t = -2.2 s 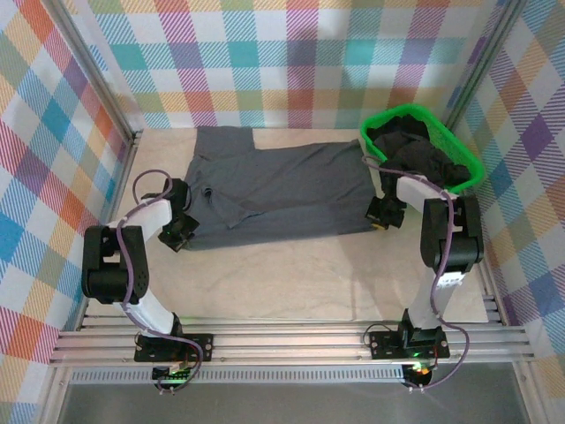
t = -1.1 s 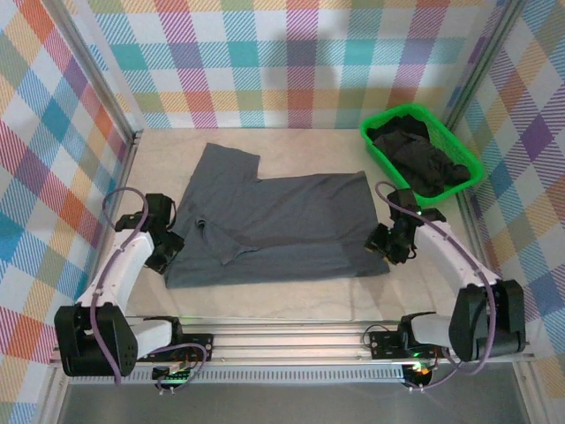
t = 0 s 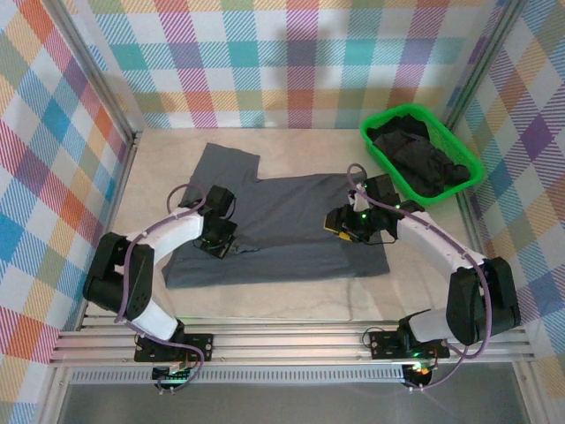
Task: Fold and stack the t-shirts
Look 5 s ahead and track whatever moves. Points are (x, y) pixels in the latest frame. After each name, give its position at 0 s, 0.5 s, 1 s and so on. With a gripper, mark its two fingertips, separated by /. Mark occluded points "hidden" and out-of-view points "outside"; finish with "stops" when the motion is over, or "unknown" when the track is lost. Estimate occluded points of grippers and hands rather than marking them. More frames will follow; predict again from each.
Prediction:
dark grey t-shirt: (271, 223) (271, 223) (271, 223) (270, 224) (259, 228) (252, 230) stops
robot's left gripper: (229, 247)/(229, 247) (247, 224)/(248, 224) (240, 223)/(253, 217) (205, 254)/(210, 248) (182, 263)/(187, 257) (177, 210)/(183, 201) (192, 173)/(198, 165) (188, 165)/(195, 158) (181, 155)/(190, 147) (189, 153)/(198, 146) (195, 157)/(195, 156)
robot's right gripper: (325, 226)/(335, 232) (325, 226)/(335, 232) (325, 229)/(335, 235) (336, 244)/(345, 248) (318, 261)/(328, 263) (326, 207)/(338, 210) (339, 178)/(350, 180) (345, 180)/(351, 181) (344, 181)/(344, 181) stops

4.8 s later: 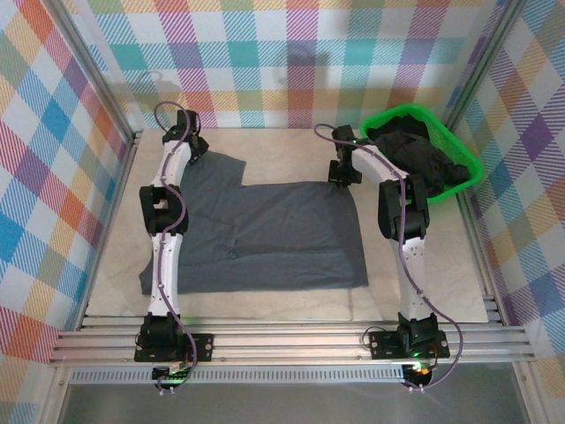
dark grey t-shirt: (252, 230) (252, 230) (252, 230) (257, 239) (255, 249) (254, 252) stops
robot's left gripper: (193, 156)/(199, 151) (196, 157)/(196, 157) (189, 155)/(189, 154) (170, 195)/(171, 195) (146, 243)/(147, 243) (142, 258)/(143, 258) (145, 264)/(145, 263) (153, 270)/(163, 256) (163, 230)/(172, 219) (168, 233)/(176, 225) (171, 233)/(174, 230)
robot's right gripper: (340, 182)/(341, 182) (339, 181)/(340, 181) (338, 174)/(338, 174) (342, 177)/(342, 177) (351, 211)/(351, 211) (357, 220)/(358, 220) (358, 229)/(359, 230) (355, 227)/(367, 230) (345, 210)/(353, 213) stops

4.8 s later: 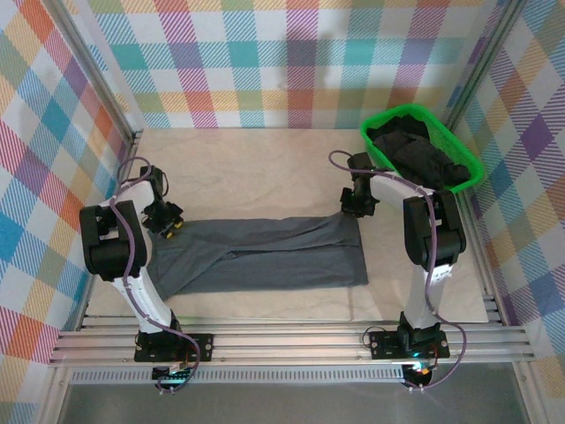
robot's left gripper: (170, 234)/(176, 228) (172, 231)/(172, 230) (172, 230)/(172, 229) (172, 229)/(172, 229) (172, 229)/(172, 229) (172, 229)/(172, 229) (172, 229)/(172, 229) (165, 224)/(175, 214) (190, 234)/(198, 227) (193, 235)/(199, 230) (192, 240)/(197, 236)
robot's right gripper: (346, 211)/(352, 212) (355, 211)/(355, 211) (360, 214)/(364, 215) (348, 214)/(357, 216) (346, 209)/(353, 211) (355, 212)/(355, 212) (364, 218)/(364, 218) (361, 221)/(371, 225) (357, 238)/(361, 240) (358, 238)/(359, 238) (364, 245)/(365, 246)

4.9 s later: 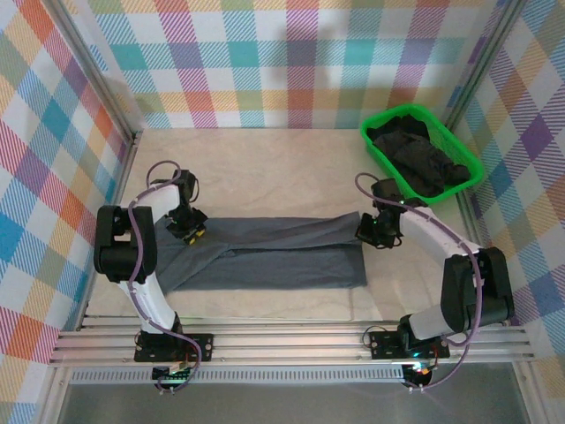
dark grey t-shirt: (254, 254) (254, 254) (254, 254) (265, 242) (280, 225) stops
robot's left gripper: (192, 240)/(197, 236) (192, 240)/(197, 236) (185, 233)/(193, 226) (205, 232)/(213, 225) (221, 207)/(231, 202) (226, 209)/(235, 208) (227, 218)/(234, 217) (231, 215)/(231, 214) (253, 244)/(253, 244) (257, 250)/(261, 247) (262, 256)/(272, 251)
robot's right gripper: (363, 239)/(363, 239) (365, 257)/(365, 258) (332, 242)/(340, 243) (336, 226)/(343, 229) (332, 202)/(342, 205) (328, 200)/(339, 204) (327, 199)/(337, 203) (326, 198)/(337, 202) (326, 204)/(337, 207) stops

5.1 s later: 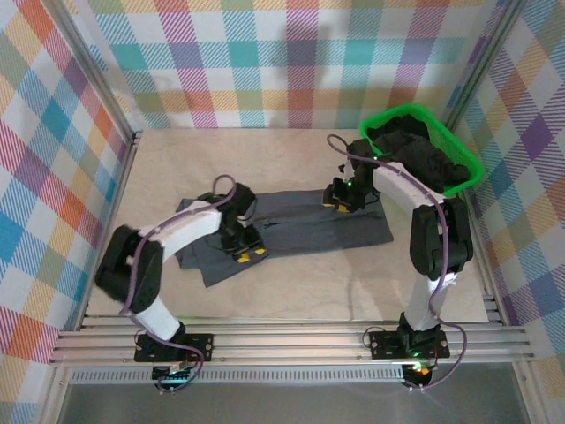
dark grey t-shirt: (278, 229) (278, 229) (278, 229) (279, 229) (279, 229) (279, 228) (279, 228) (282, 226) (286, 224) (290, 221) (291, 221)
robot's left gripper: (248, 258)/(259, 252) (202, 278)/(213, 270) (201, 284)/(208, 280) (198, 253)/(198, 252) (186, 247)/(187, 247) (179, 250)/(184, 247) (181, 238)/(190, 232) (213, 237)/(218, 233) (247, 171)/(252, 167) (285, 156)/(293, 149) (252, 170)/(264, 160)
robot's right gripper: (325, 204)/(335, 208) (304, 208)/(313, 211) (304, 208)/(313, 211) (305, 210)/(314, 212) (306, 210)/(315, 212) (319, 210)/(327, 212) (345, 197)/(353, 199) (352, 217)/(360, 218) (317, 267)/(327, 268) (289, 267)/(300, 272) (330, 265)/(342, 271)

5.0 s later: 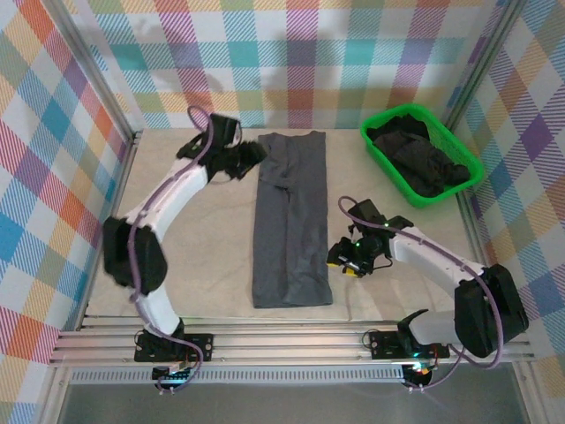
dark grey t-shirt: (291, 221) (291, 221) (291, 221) (291, 218) (292, 199) (293, 188) (294, 187) (294, 184) (294, 176) (298, 192) (302, 208)
robot's left gripper: (253, 168)/(265, 158) (240, 298)/(255, 291) (254, 305)/(257, 303) (260, 294)/(261, 294) (263, 222)/(263, 221) (261, 190)/(267, 184) (256, 238)/(267, 228) (261, 240)/(266, 234) (266, 205)/(266, 205) (260, 261)/(260, 261) (268, 236)/(269, 235)
robot's right gripper: (329, 264)/(342, 271) (320, 295)/(332, 299) (326, 300)/(326, 300) (324, 294)/(325, 294) (323, 223)/(324, 223) (316, 185)/(328, 193) (328, 211)/(342, 221) (320, 227)/(329, 234) (317, 184)/(317, 184) (326, 257)/(326, 258) (331, 234)/(331, 234)

